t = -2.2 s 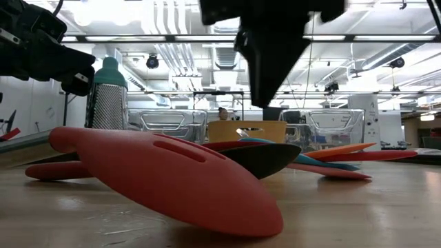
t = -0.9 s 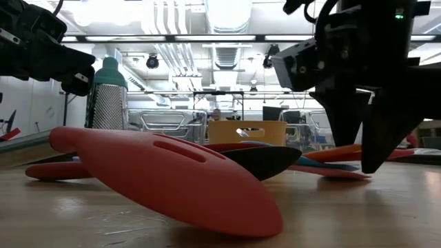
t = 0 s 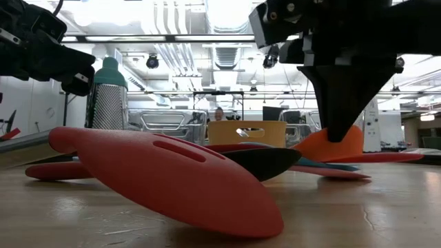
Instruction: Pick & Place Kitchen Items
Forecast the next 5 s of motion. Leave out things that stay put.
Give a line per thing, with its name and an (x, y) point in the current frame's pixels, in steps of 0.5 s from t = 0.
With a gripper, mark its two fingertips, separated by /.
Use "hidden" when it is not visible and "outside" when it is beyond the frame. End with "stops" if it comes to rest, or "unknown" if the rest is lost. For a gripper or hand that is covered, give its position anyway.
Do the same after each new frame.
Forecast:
orange spatula: (281, 152) (263, 94) (282, 46) (304, 72) (308, 92) (307, 94) (307, 106) (313, 120) (311, 124) (311, 139) (311, 153)
robot's right gripper: (333, 137)/(332, 137) (313, 82)/(313, 81) (308, 40)/(309, 40) (324, 70)/(324, 70) (327, 91)/(327, 90) (325, 91)/(325, 91) (320, 107)/(320, 107) (335, 123)/(336, 123) (320, 114)/(324, 112) (287, 85)/(293, 84) (280, 65)/(281, 71)

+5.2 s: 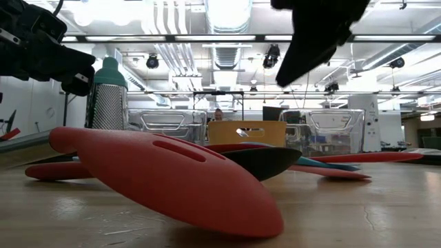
red spatula: (336, 158) (336, 158) (336, 158) (336, 158) (336, 159) (333, 145) (320, 111) (308, 77) (304, 55) (310, 69) (317, 100)
robot's right gripper: (278, 82)/(279, 86) (282, 109)/(283, 109) (284, 127)/(285, 128) (290, 141)/(290, 143) (290, 168)/(290, 168) (291, 169)/(291, 169) (287, 165)/(287, 165) (273, 110)/(273, 110) (277, 43)/(278, 42) (294, 77)/(296, 77) (305, 111)/(306, 110)

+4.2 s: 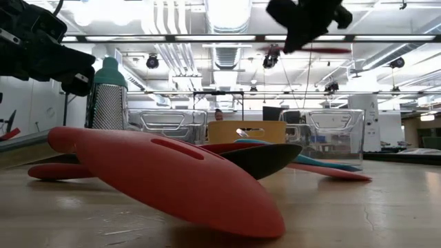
red spatula: (305, 50) (312, 81) (320, 113) (327, 139) (331, 154) stops
teal spatula: (293, 156) (293, 156) (293, 156) (293, 156) (293, 156) (293, 156) (293, 156) (293, 156) (293, 156) (293, 157) (303, 145)
pink spatula: (294, 166) (294, 166) (294, 166) (294, 166) (294, 166) (294, 166) (294, 166) (294, 166) (294, 166) (294, 167) (305, 172)
robot's right gripper: (284, 52)/(287, 51) (298, 94)/(300, 94) (303, 119)/(305, 117) (301, 121)/(306, 119) (280, 105)/(287, 101) (256, 80)/(257, 82) (270, 91)/(266, 95) (290, 132)/(285, 133) (299, 143)/(283, 144) (305, 170)/(289, 166) (298, 167)/(293, 166)

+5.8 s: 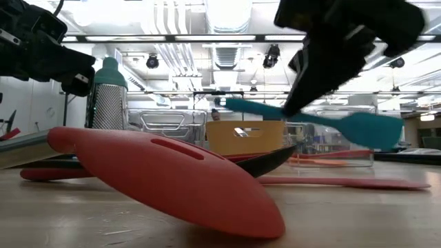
teal spatula: (321, 121) (310, 72) (308, 83) (296, 99) (287, 114) (300, 137) (314, 154) (325, 158) stops
robot's right gripper: (284, 116)/(284, 116) (282, 53)/(282, 53) (287, 77)/(288, 77) (291, 94)/(294, 93) (289, 94)/(292, 93) (285, 94)/(293, 91) (281, 93)/(294, 90) (282, 83)/(279, 88) (366, 128)/(344, 131) (399, 196)/(365, 182) (391, 199)/(372, 190)

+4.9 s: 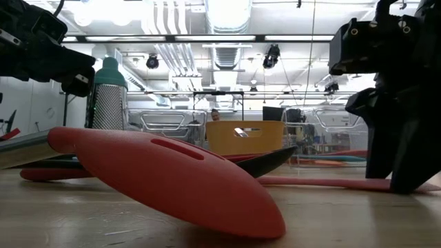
pink spatula: (335, 183) (337, 181) (335, 183) (335, 183) (335, 183) (335, 183) (335, 183) (315, 169) (289, 152) (301, 112) (312, 66)
robot's right gripper: (393, 199)/(371, 189) (383, 190)/(376, 187) (368, 159)/(368, 159) (404, 159)/(389, 159) (431, 193)/(395, 180) outside/(407, 195) (435, 220)/(403, 207) (420, 219)/(405, 212) (380, 161)/(377, 161) (376, 112)/(375, 111) (357, 74)/(357, 73)

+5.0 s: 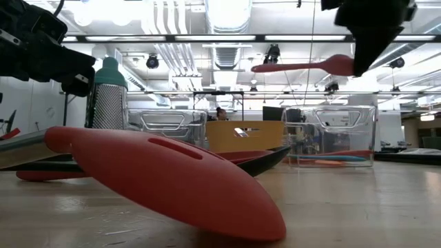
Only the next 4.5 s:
pink spatula: (312, 66) (307, 83) (322, 124) (323, 141) (324, 154) stops
robot's right gripper: (357, 74)/(357, 73) (346, 87)/(347, 86) (350, 100)/(353, 96) (343, 98)/(345, 95) (276, 58)/(276, 58) (320, 18)/(320, 18) (365, 16)/(364, 16) (384, 43)/(383, 43) (375, 49)/(375, 49) (375, 49)/(375, 49)

